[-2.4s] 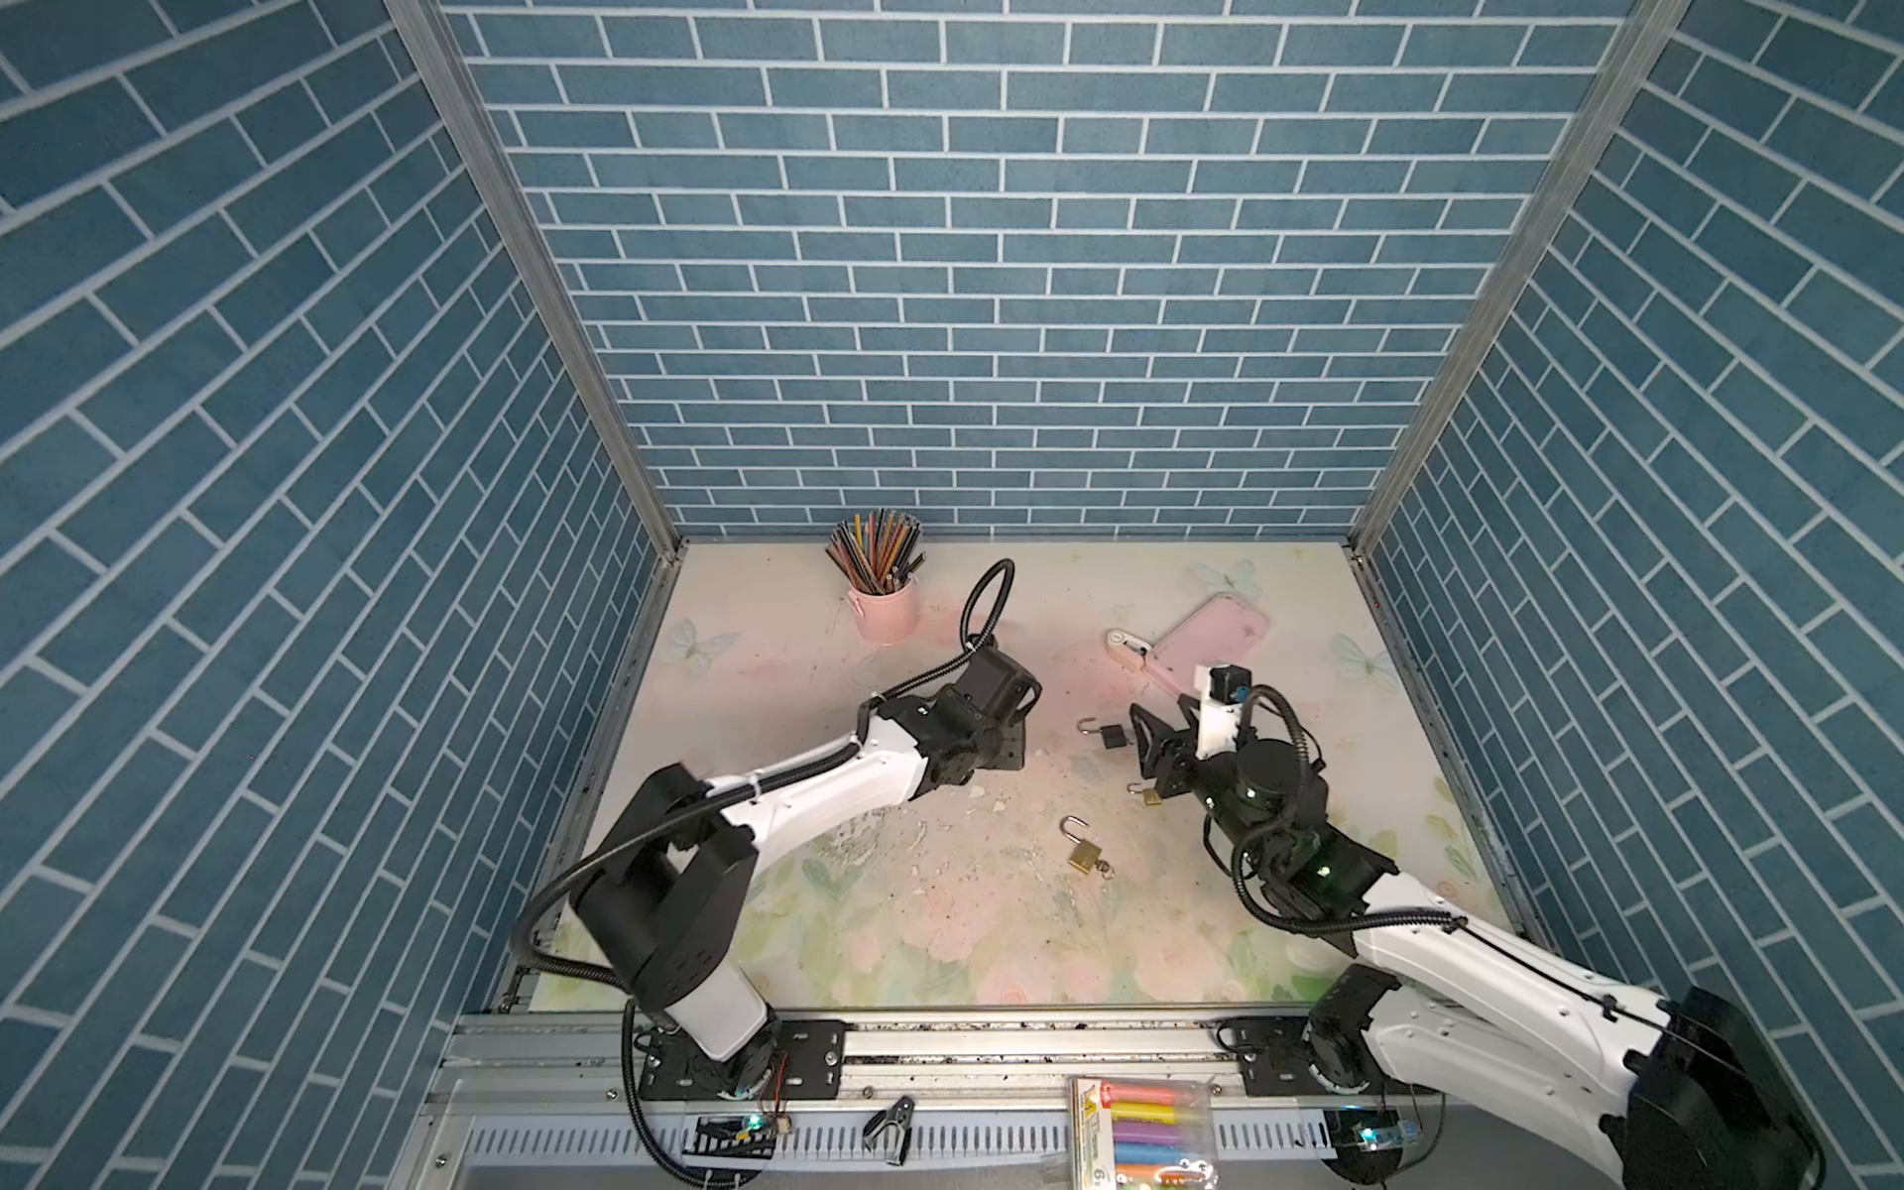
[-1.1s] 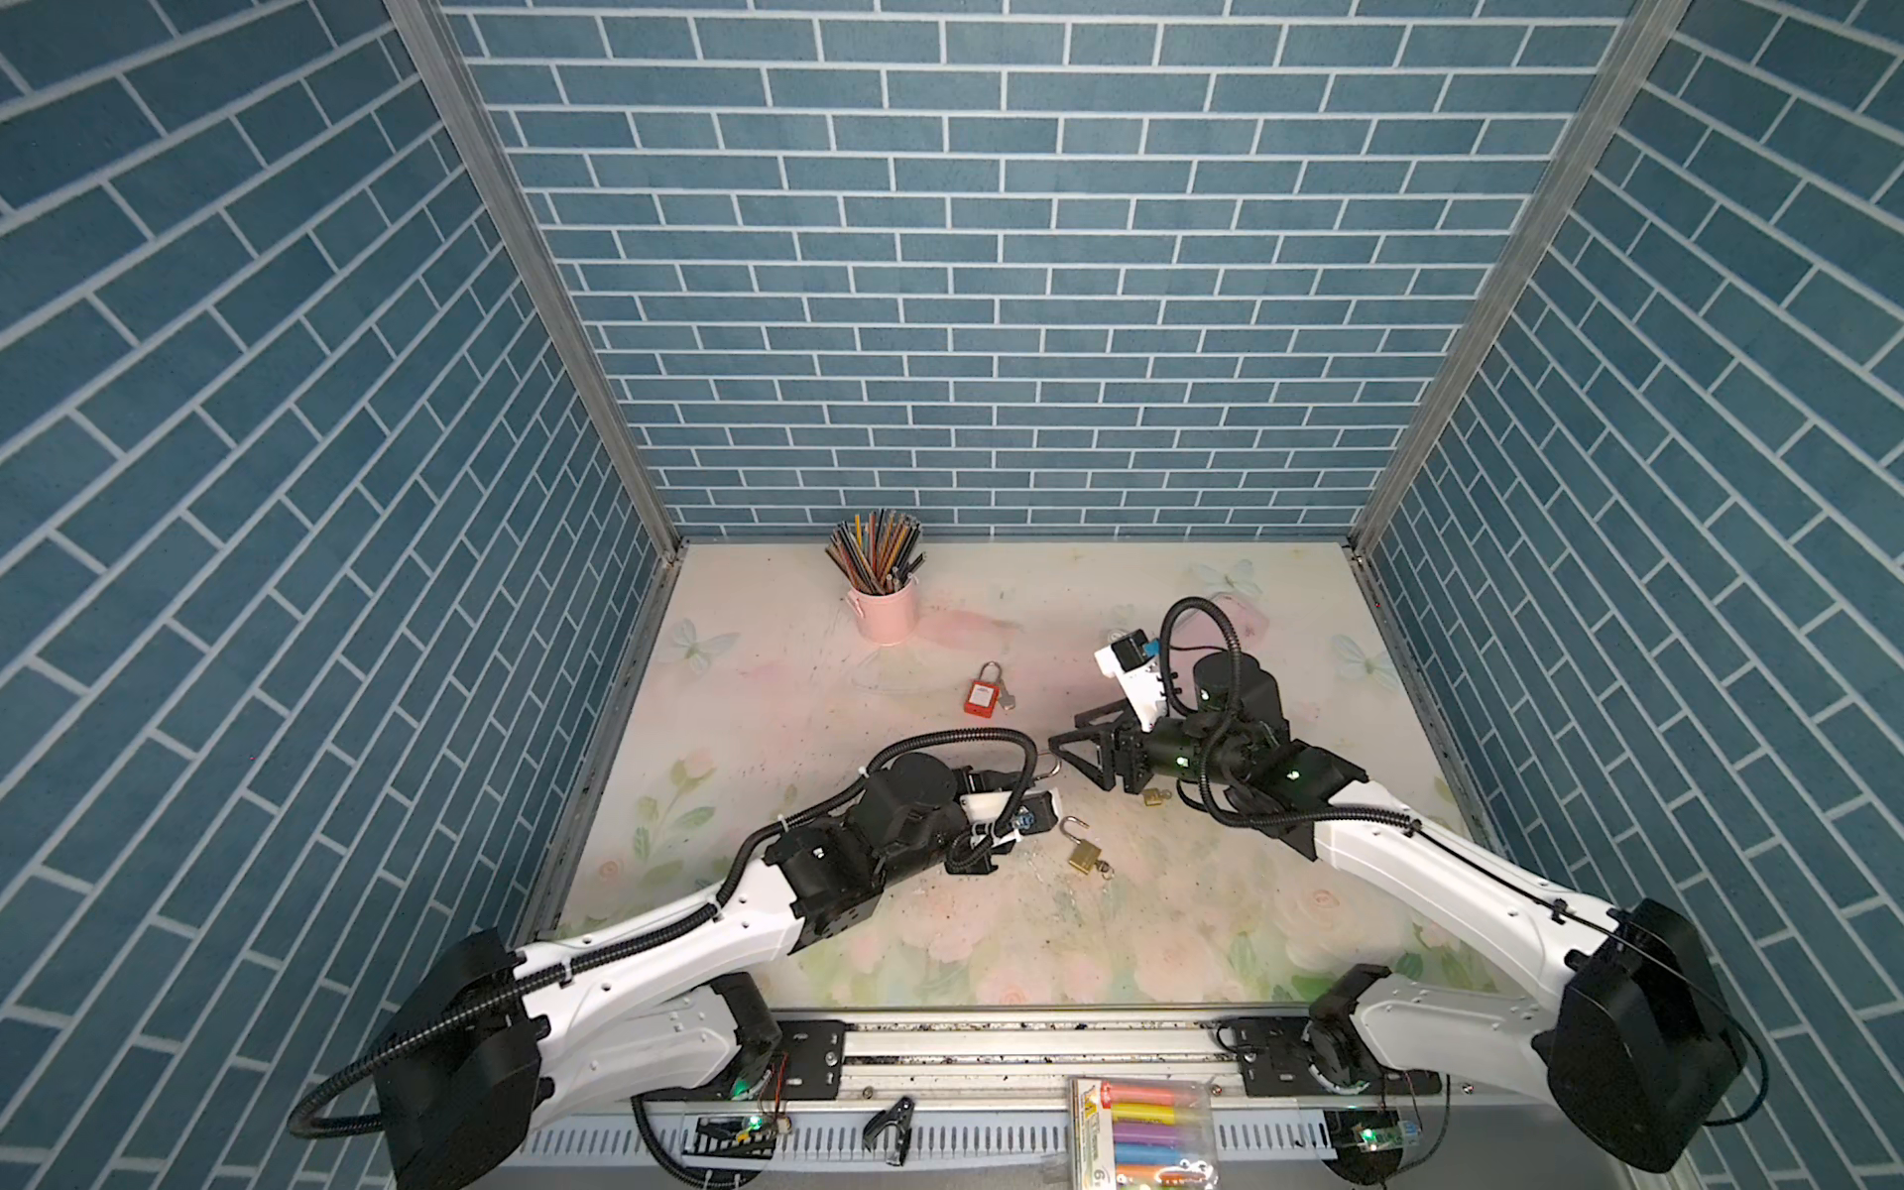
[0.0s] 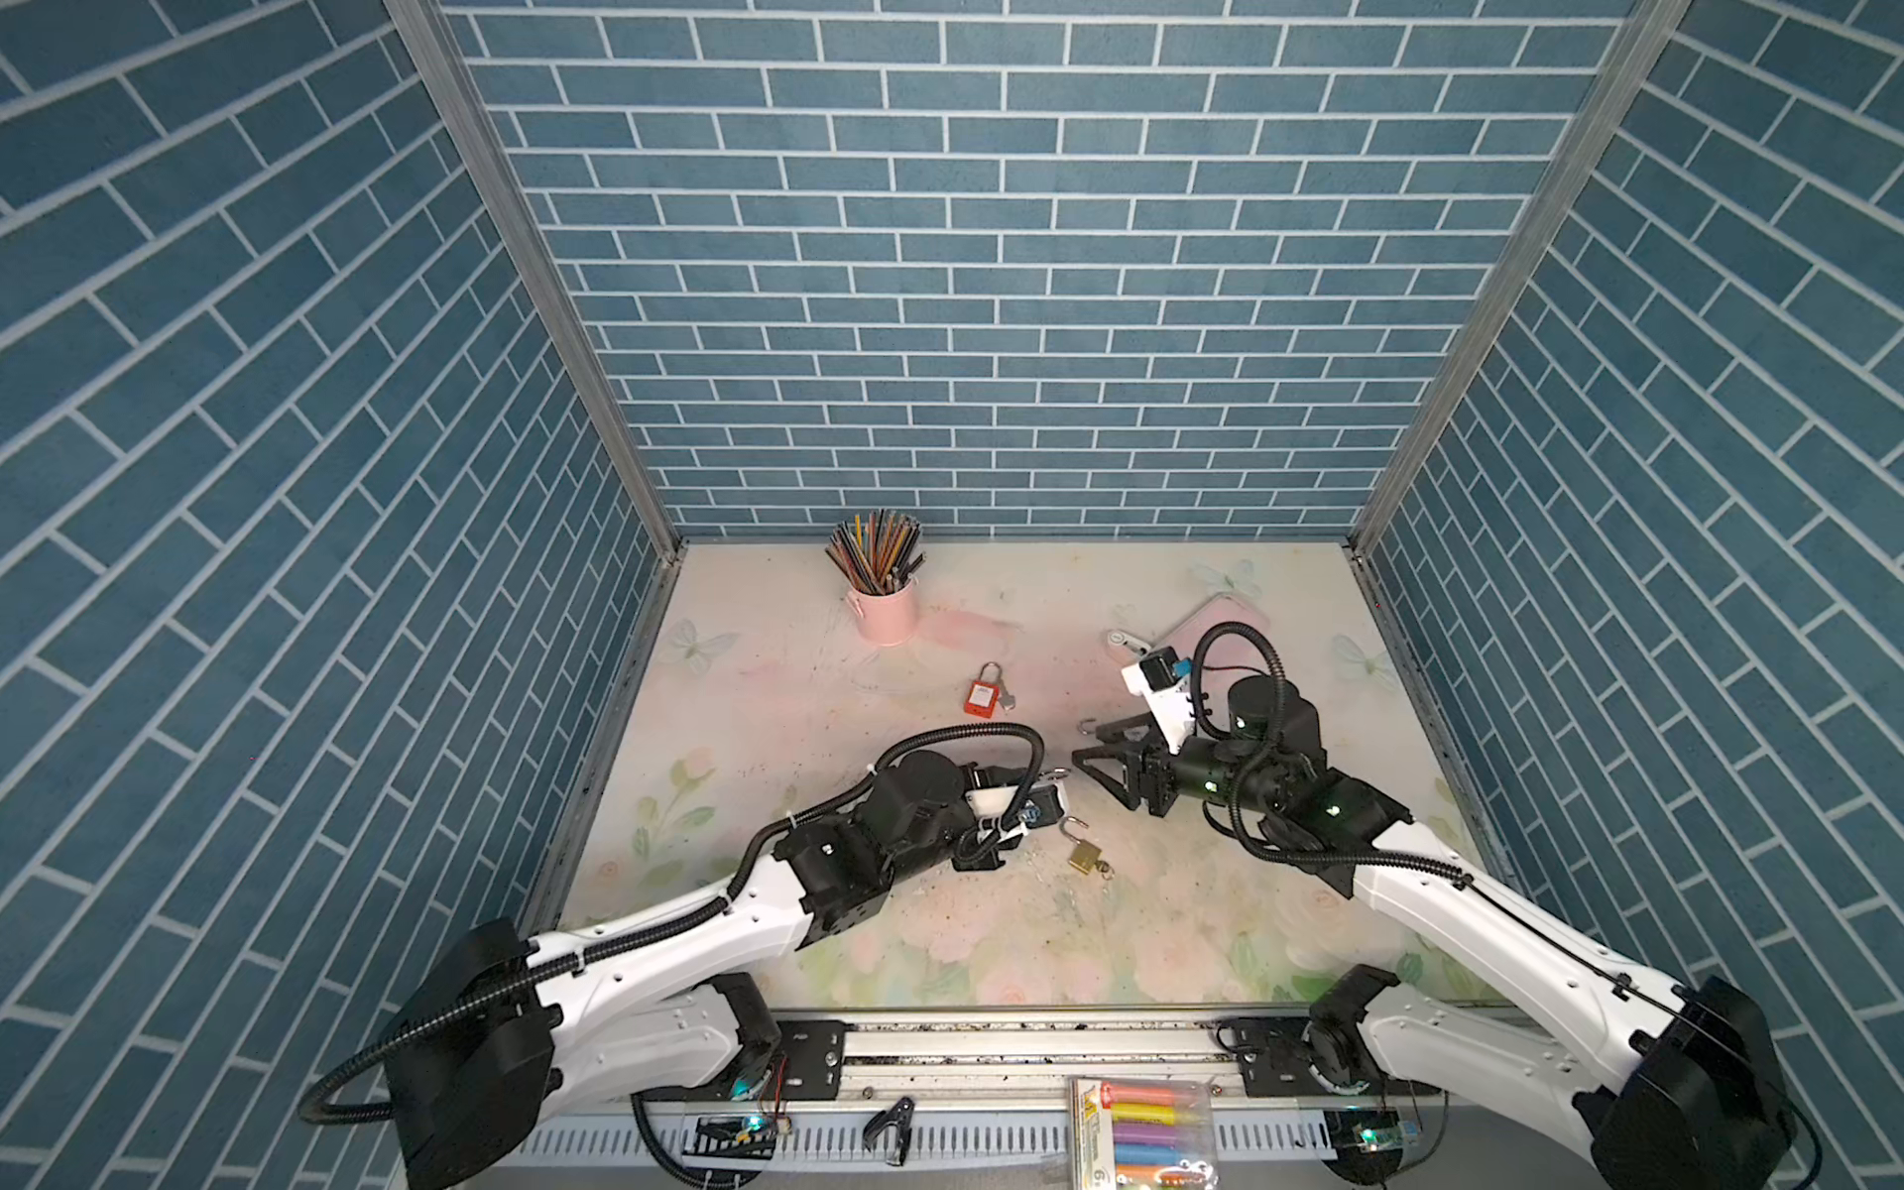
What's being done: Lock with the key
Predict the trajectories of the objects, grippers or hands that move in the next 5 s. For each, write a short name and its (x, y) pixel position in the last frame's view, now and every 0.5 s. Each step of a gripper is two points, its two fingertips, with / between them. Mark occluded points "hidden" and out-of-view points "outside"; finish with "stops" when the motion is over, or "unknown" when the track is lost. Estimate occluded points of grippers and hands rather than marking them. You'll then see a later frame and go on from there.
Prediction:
blue padlock: (1044, 800) (1044, 800) (1048, 796) (1056, 791) (1064, 787) (1065, 782) (1056, 775) (1046, 766) stops
robot's left gripper: (1024, 773)/(1034, 807) (1031, 777)/(1040, 812) (1033, 774)/(1043, 809) (1030, 763)/(1041, 796) (1029, 748)/(1041, 779) (1026, 747)/(1041, 778) (1012, 756)/(1026, 786) (1005, 750)/(1020, 779) (998, 746)/(1013, 774) (991, 755)/(1006, 784) (990, 768)/(1004, 797)
robot's right gripper: (1074, 756)/(1095, 733) (1062, 772)/(1076, 752) (1061, 778)/(1070, 764) (1064, 768)/(1066, 765) (1061, 756)/(1062, 754) (1054, 752)/(1055, 751) (1038, 762)/(1039, 761) (1029, 760)/(1030, 758) (1020, 757)/(1022, 755) (1011, 768)/(1012, 767) (1003, 783)/(1005, 782)

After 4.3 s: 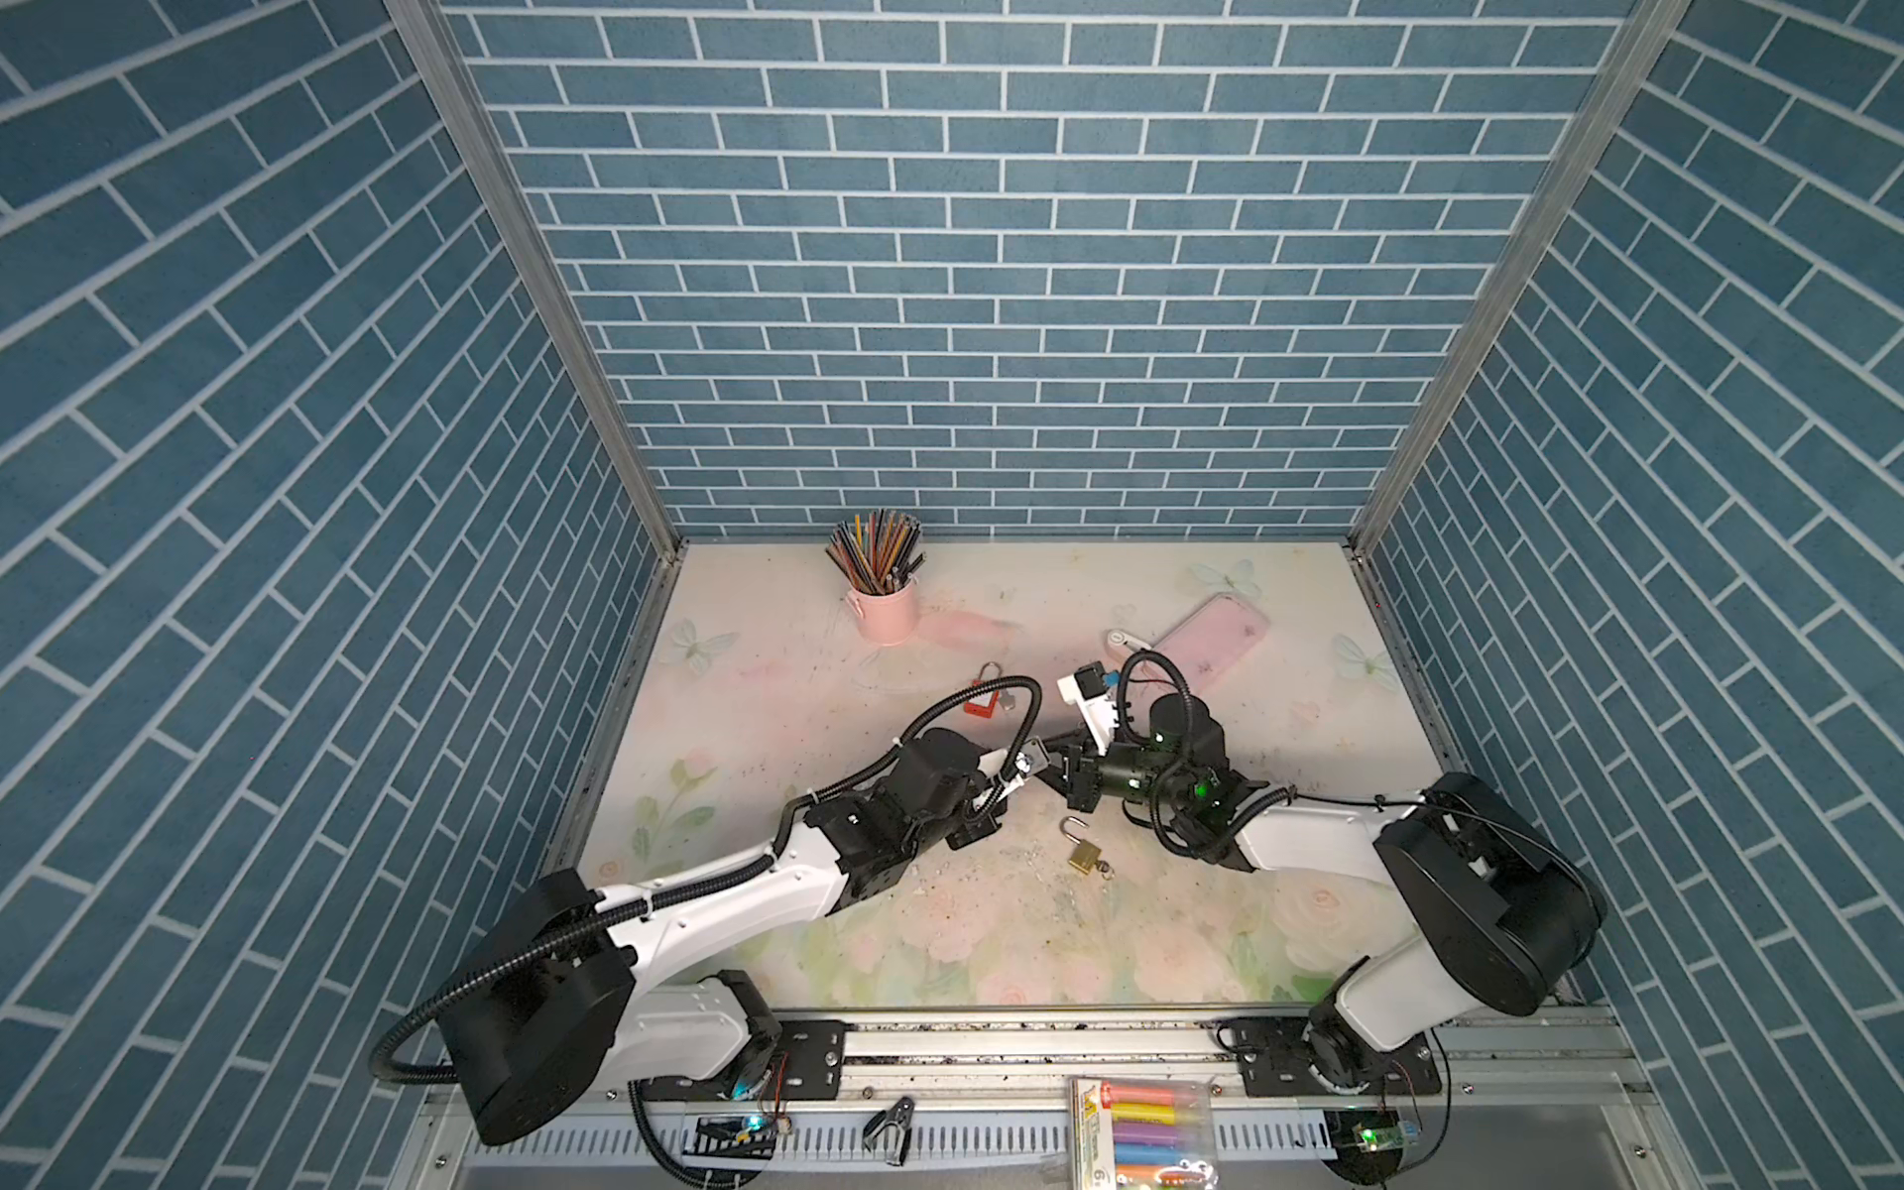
blue padlock: (1032, 759) (1032, 765) (1025, 761) (1004, 744) (973, 712) (957, 717) (955, 722) (950, 723) (947, 723) (946, 721) (910, 707)
robot's left gripper: (993, 750)/(1008, 779) (993, 764)/(1006, 793) (994, 761)/(1009, 789) (986, 733)/(1011, 757) (963, 708)/(991, 713) (950, 726)/(969, 712) (947, 734)/(965, 719) (943, 733)/(960, 718) (942, 733)/(959, 717) (941, 730)/(958, 715) (897, 706)/(912, 687)
robot's right gripper: (1013, 763)/(1014, 762) (1006, 779)/(1007, 778) (1009, 772)/(1011, 771) (1069, 721)/(1082, 709) (1084, 771)/(1099, 750) (1025, 779)/(1037, 764) (990, 759)/(1000, 747) (967, 752)/(973, 745) (965, 754)/(968, 752) (967, 751)/(967, 751) (984, 769)/(984, 768)

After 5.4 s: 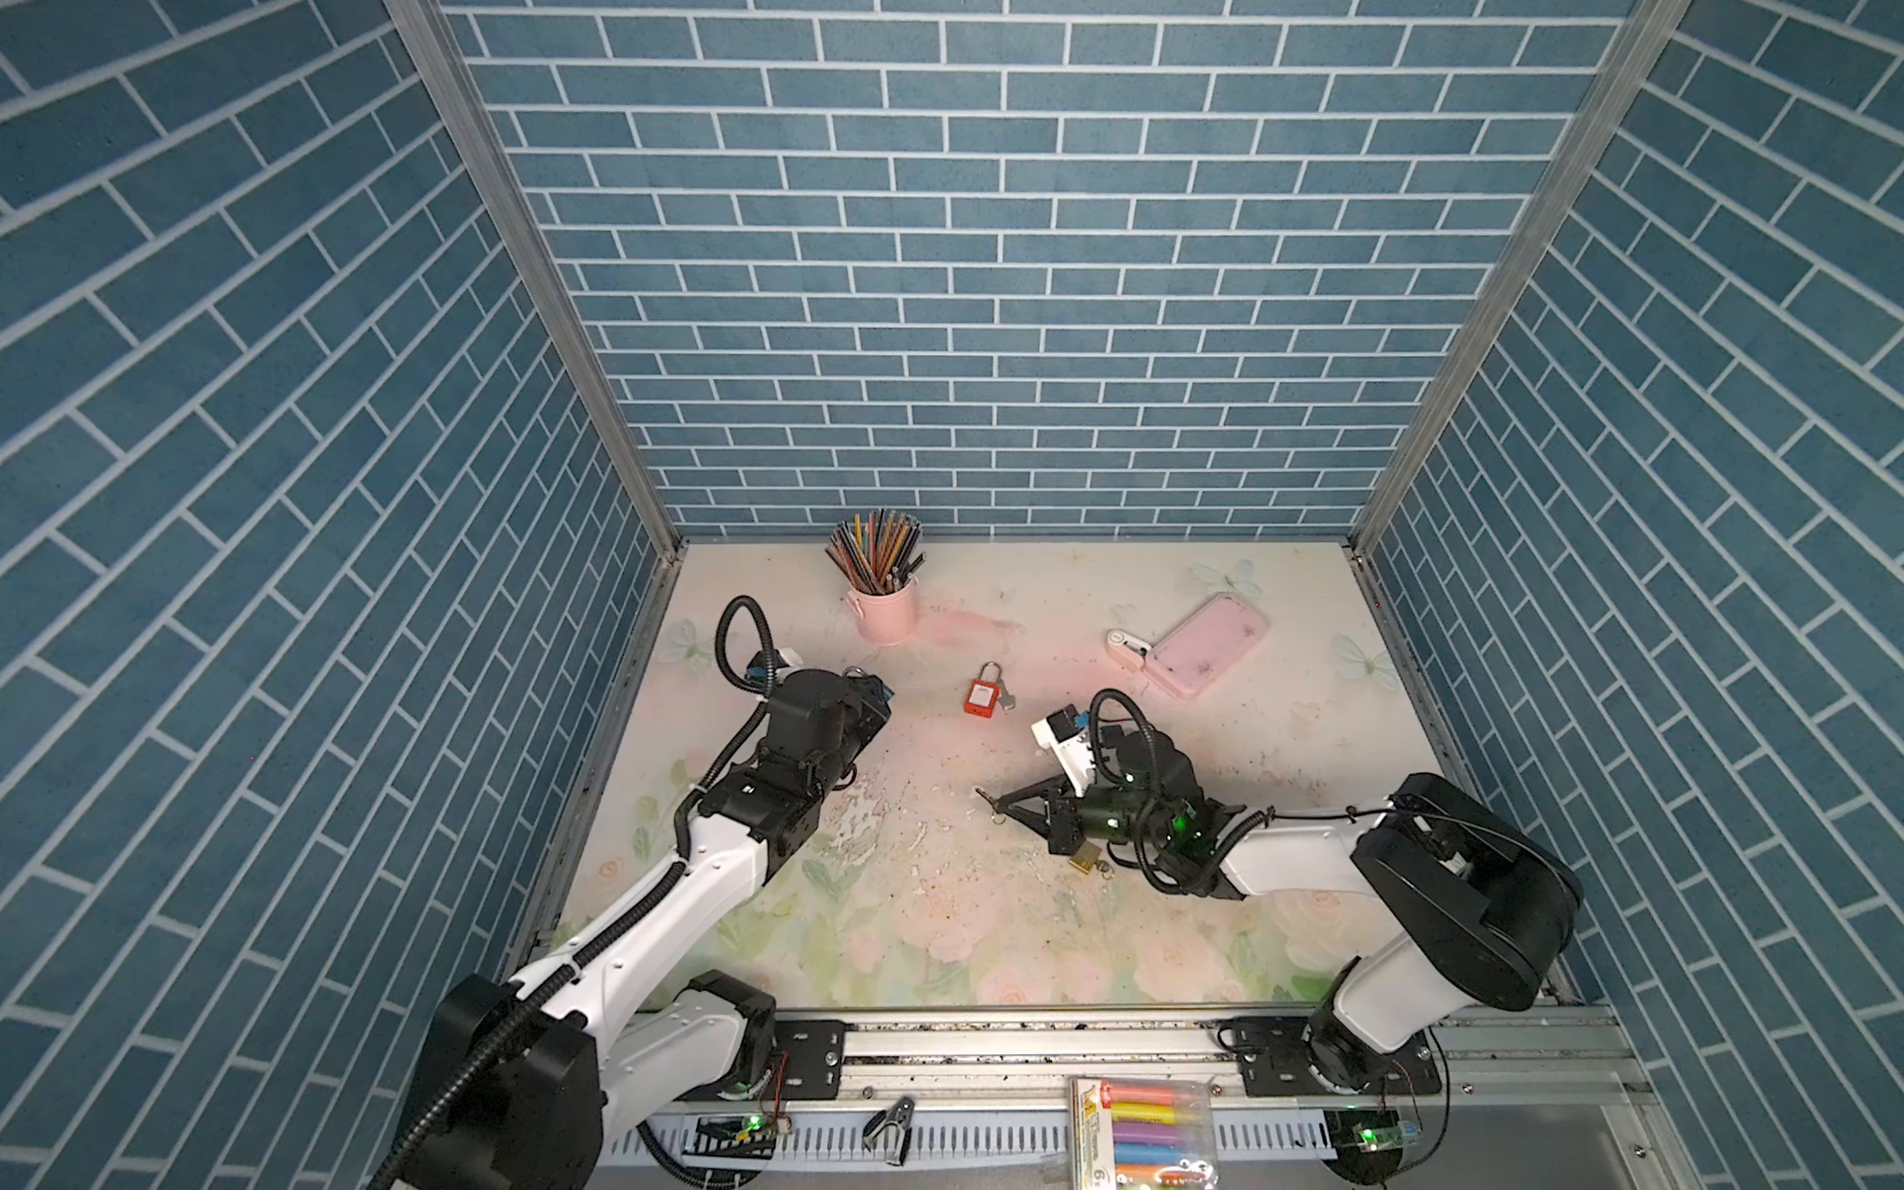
blue padlock: (863, 690) hidden hidden hidden (904, 788) (904, 788) (904, 788) (904, 788) (904, 788) hidden hidden
small silver key: (988, 797) (1001, 782) (1003, 781) (986, 787) (966, 775) (942, 772) (931, 775) (931, 776) (931, 776) hidden hidden
robot's left gripper: (860, 702)/(877, 682) (902, 758)/(930, 750) (896, 797)/(923, 789) (887, 793)/(918, 783) (861, 728)/(911, 709) (789, 710)/(851, 693) (779, 719)/(841, 698) (774, 722)/(837, 698) (778, 738)/(831, 708) (871, 752)/(926, 729) (882, 774)/(941, 754)
robot's right gripper: (1000, 803)/(1000, 803) (1020, 773)/(1021, 773) (1020, 794)/(1021, 794) (1004, 797)/(1004, 797) (983, 784)/(984, 784) (947, 773)/(948, 773) (934, 775)/(935, 775) (928, 777)/(940, 772) (967, 728)/(989, 717) (1051, 827)/(1083, 813) (1049, 837)/(1080, 819)

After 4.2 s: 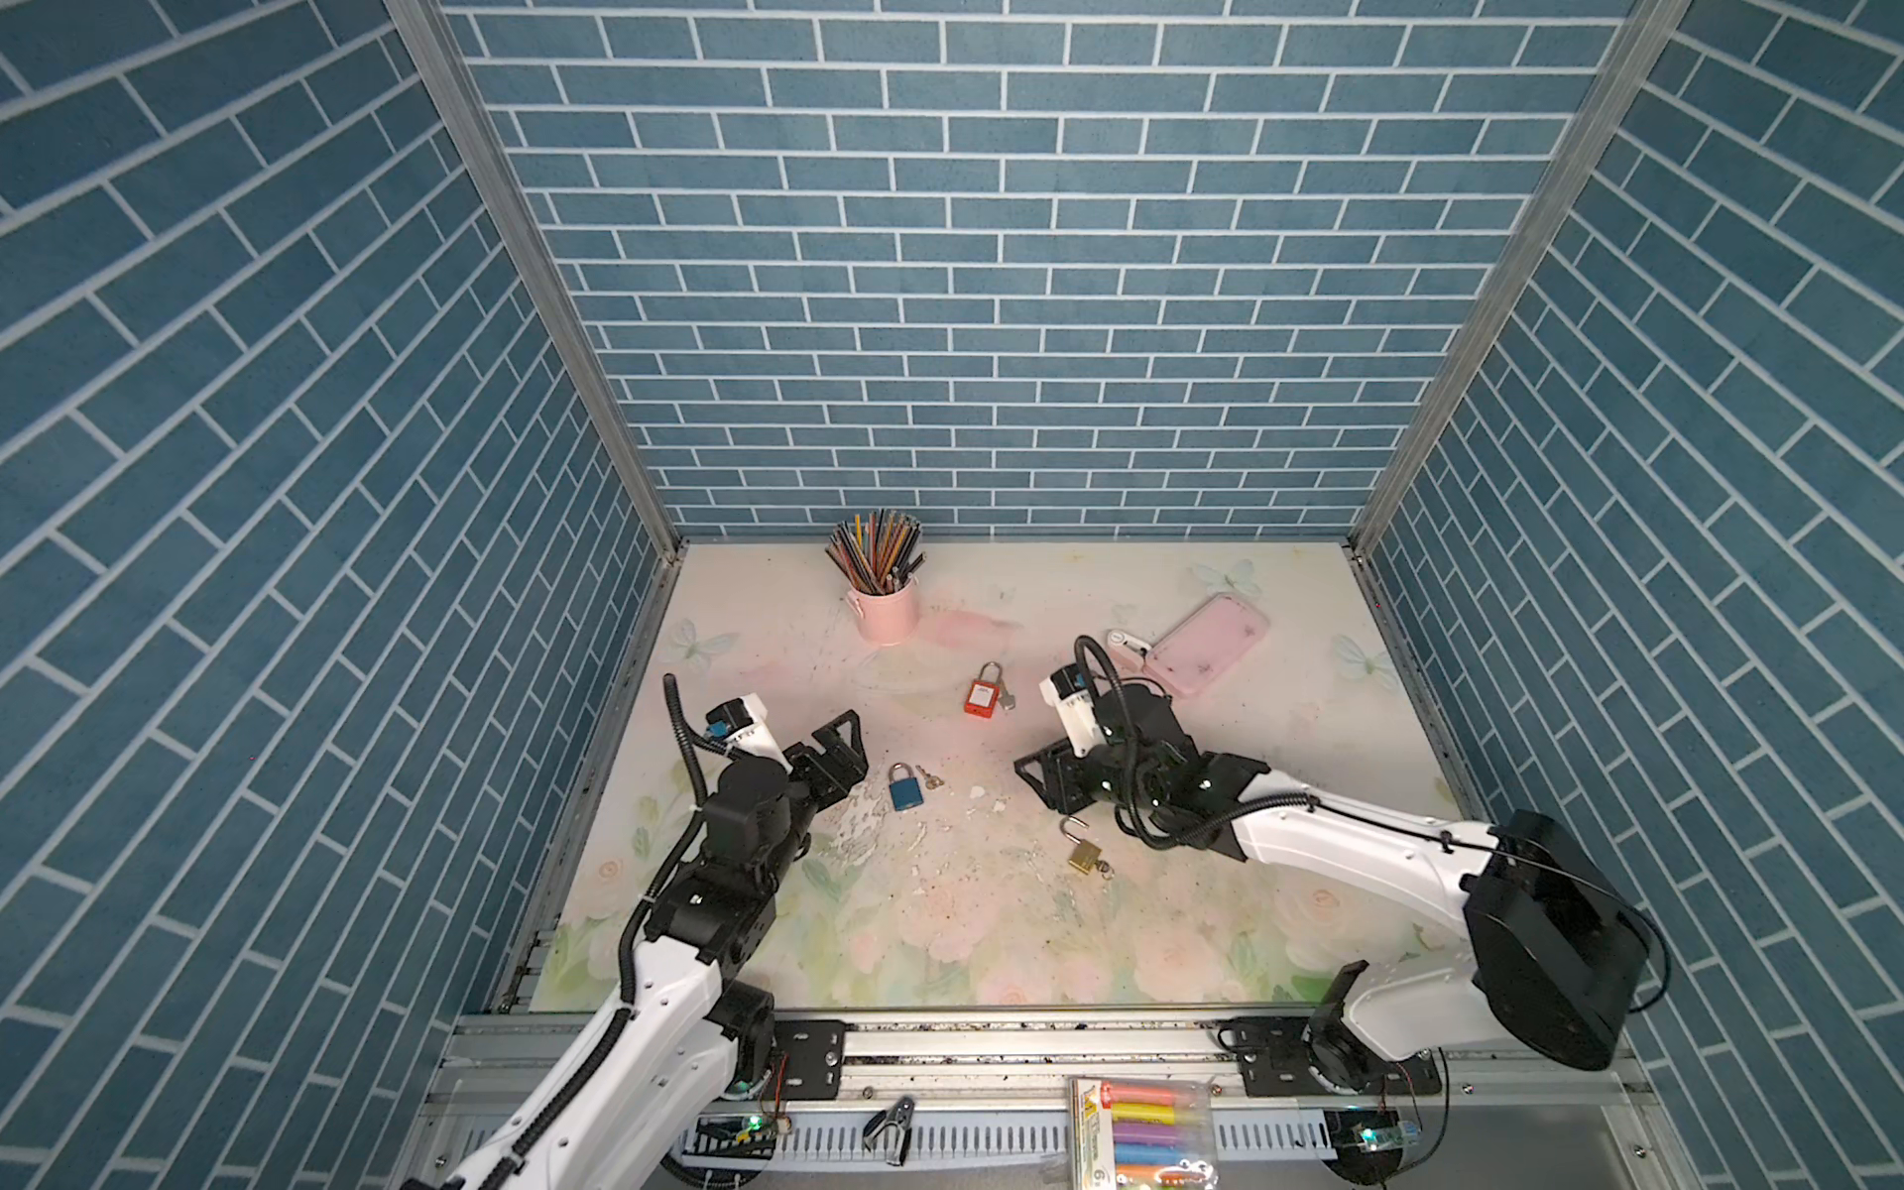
robot's left gripper: (805, 745)/(855, 716) (890, 759)/(948, 740) (882, 776)/(941, 757) (883, 776)/(942, 757) (884, 776)/(942, 758) (883, 775)/(942, 757) (880, 779)/(939, 761) (880, 781)/(939, 763) (878, 786)/(937, 767) stops
robot's right gripper: (1017, 768)/(1043, 756) (1045, 825)/(1077, 809) (1051, 853)/(1082, 833) (1031, 869)/(1058, 848) (1042, 880)/(1073, 859) (1056, 893)/(1088, 874) (1023, 881)/(1054, 862) (1025, 895)/(1055, 876) (1033, 903)/(1066, 882) (1031, 898)/(1058, 882) (994, 873)/(1016, 861)

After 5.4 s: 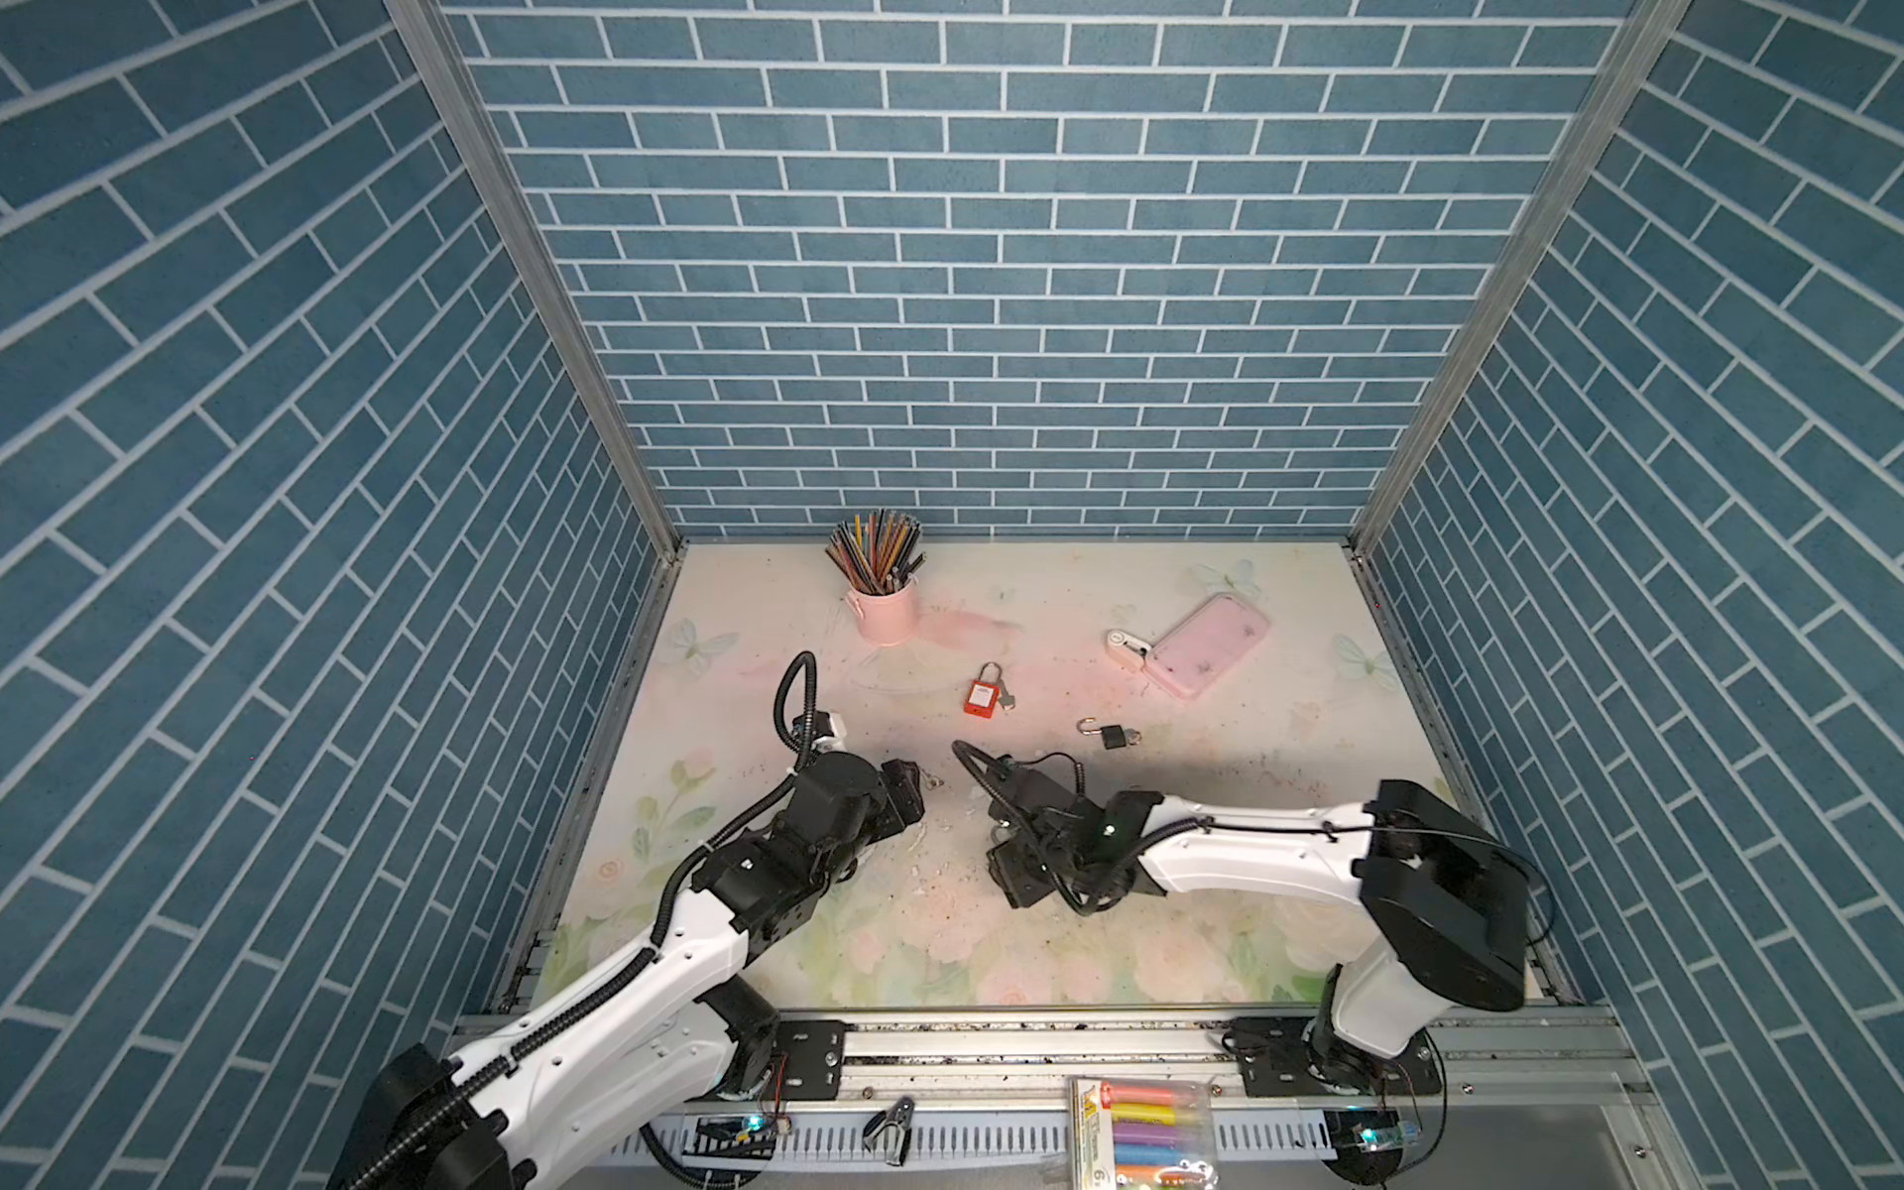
large brass padlock: hidden hidden hidden hidden hidden hidden hidden hidden (1030, 746) (1035, 774) (1041, 791)
robot's left gripper: (860, 791)/(915, 769) (941, 851)/(1000, 825) (977, 877)/(1031, 841) (980, 889)/(1022, 858) (983, 884)/(1021, 858) (989, 872)/(1017, 855) (992, 867)/(1015, 853) (997, 799)/(1024, 796) (1004, 750)/(1026, 767) (1022, 769)/(1037, 797) (1027, 776)/(1040, 806)
robot's right gripper: (993, 869)/(1032, 846) (1106, 839)/(1154, 830) (1122, 847)/(1170, 837) (1120, 843)/(1167, 833) (1117, 841)/(1164, 830) (1117, 841)/(1164, 831) (1117, 843)/(1164, 831) (1128, 786)/(1178, 778) (1122, 769)/(1158, 751) (1063, 826)/(1086, 792) (1066, 805)/(1094, 775)

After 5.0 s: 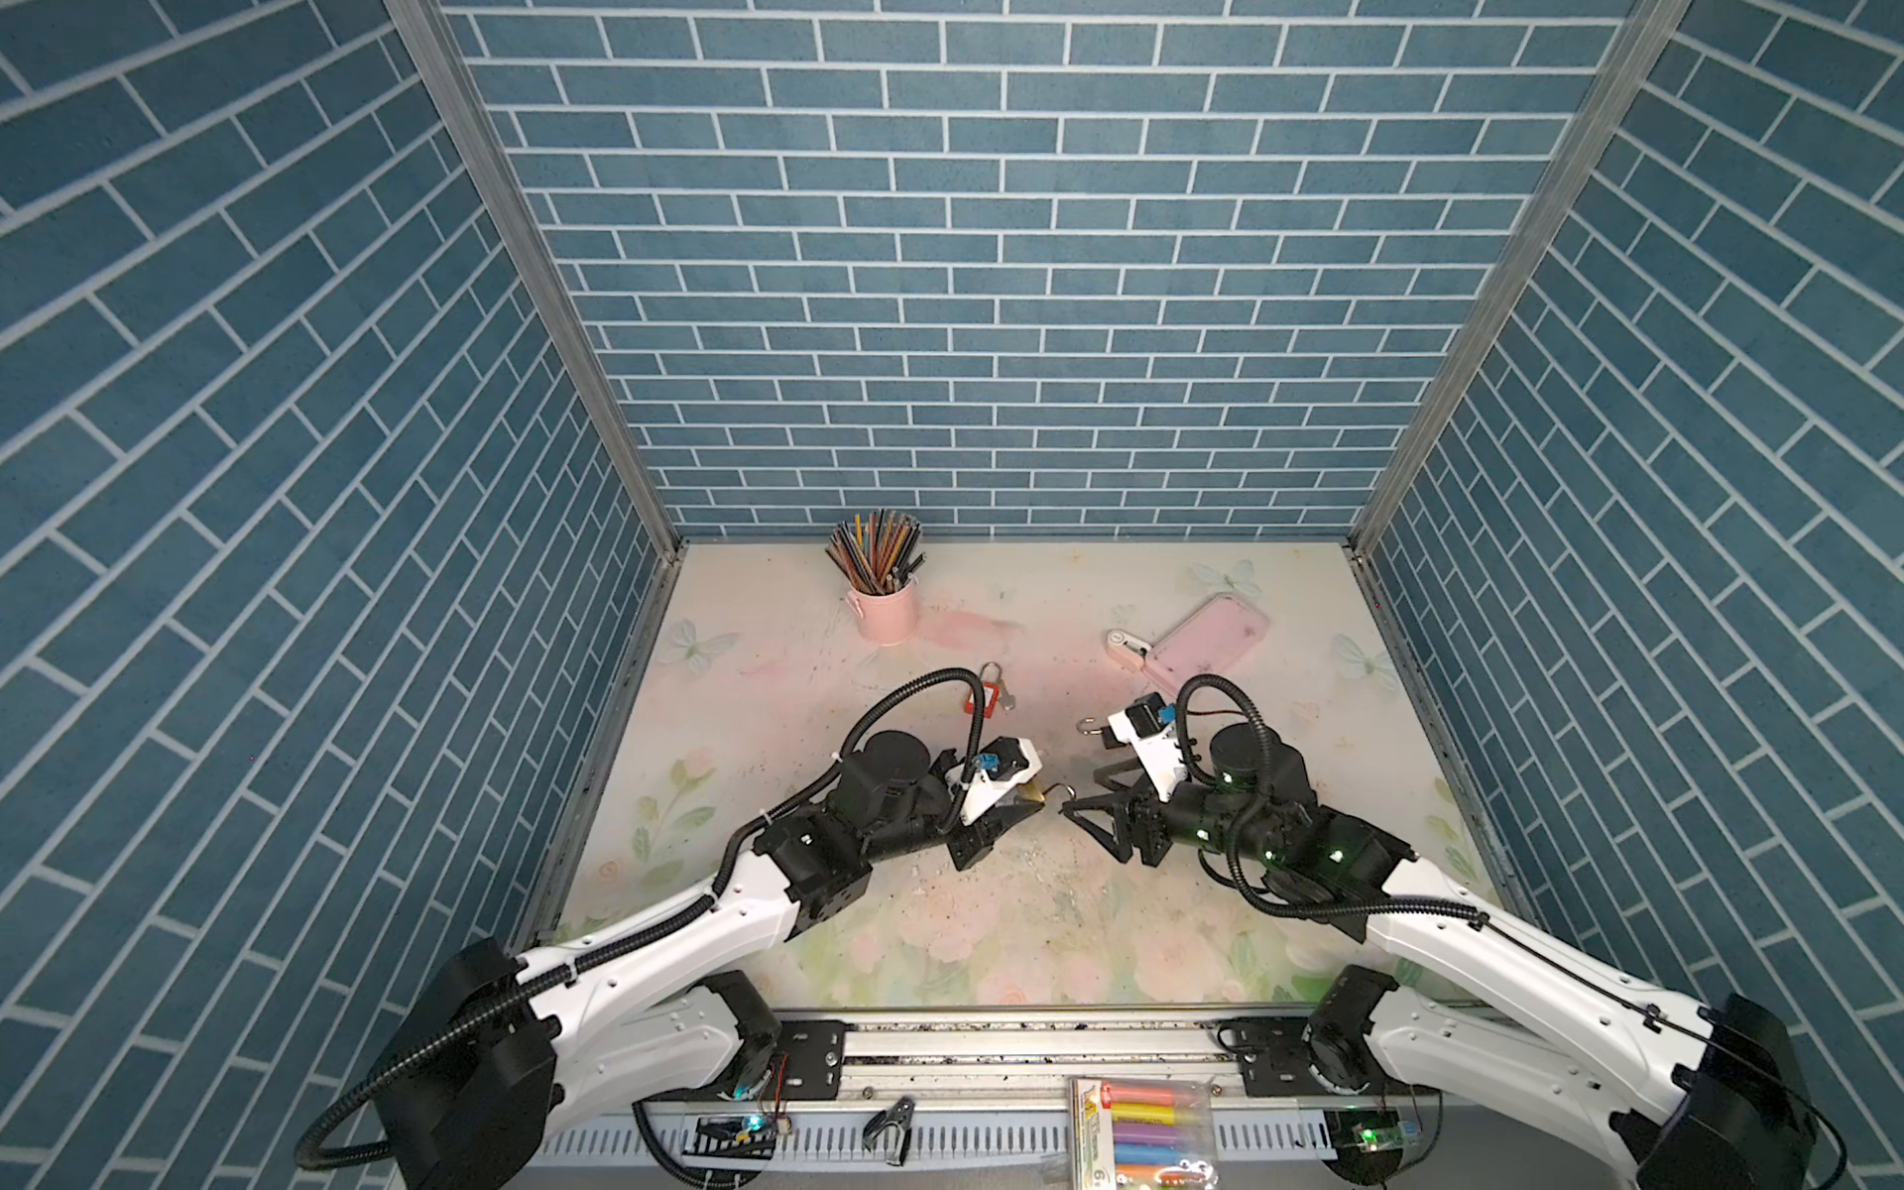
robot's right gripper: (1066, 805)/(1094, 775) (1072, 781)/(1102, 758) (1101, 752)/(1130, 744) (1069, 769)/(1087, 768) (1053, 775)/(1064, 773) (1052, 773)/(1054, 773) (1048, 779)/(1049, 779) (1046, 784)/(1048, 783) (1044, 787)/(1046, 786) (1039, 785)/(1041, 784) (1030, 780)/(1031, 779)

